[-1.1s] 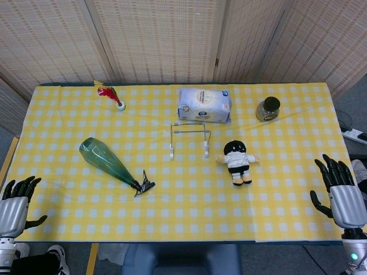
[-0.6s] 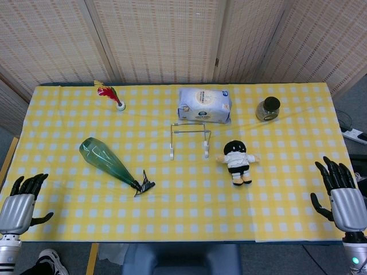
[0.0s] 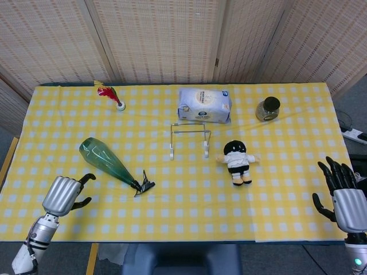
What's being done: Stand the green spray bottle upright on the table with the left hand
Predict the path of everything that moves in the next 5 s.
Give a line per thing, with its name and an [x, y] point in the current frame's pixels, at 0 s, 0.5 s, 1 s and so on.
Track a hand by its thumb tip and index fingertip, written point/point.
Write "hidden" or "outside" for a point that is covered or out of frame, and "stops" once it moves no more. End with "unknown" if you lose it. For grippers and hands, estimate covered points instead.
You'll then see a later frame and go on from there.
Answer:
green spray bottle: [111, 164] [111, 164] [111, 164] [111, 164] [110, 162] [108, 159] [109, 156] [109, 149] [104, 142] [95, 137] [94, 144]
left robot hand: [91, 199]/[95, 178] [118, 187]/[127, 167] [128, 189]/[138, 171] [130, 189]/[140, 173] [129, 181]/[137, 168] [129, 176]/[134, 164] [130, 170]/[134, 159] [126, 159]/[127, 148] [109, 148]/[105, 135] [88, 139]/[78, 124] [85, 144]/[76, 129]
right robot hand: [314, 194]/[319, 162] [334, 192]/[346, 159] [356, 193]/[366, 161] [363, 198]/[366, 166] [361, 197]/[366, 165] [359, 197]/[366, 164] [358, 197]/[366, 164] [357, 197]/[366, 164] [353, 196]/[364, 163] [347, 194]/[360, 163] [345, 194]/[360, 163]

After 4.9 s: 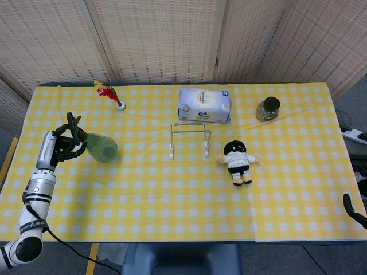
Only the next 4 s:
green spray bottle: [95, 143] [88, 150] [92, 149] [91, 147] [88, 143] stops
left robot hand: [86, 143]/[76, 128] [83, 145]/[76, 132] [82, 146]/[74, 132] [79, 142]/[71, 129] [76, 139]/[69, 128] [77, 141]/[67, 125] [75, 140]/[65, 124] [59, 145]/[54, 127] [41, 173]/[30, 147]
right robot hand: [346, 194]/[360, 163] [344, 194]/[360, 162] [343, 194]/[359, 162] [343, 195]/[359, 162] [343, 195]/[359, 162] [343, 195]/[359, 162] [343, 195]/[359, 163] [344, 195]/[359, 163] [338, 194]/[352, 162]

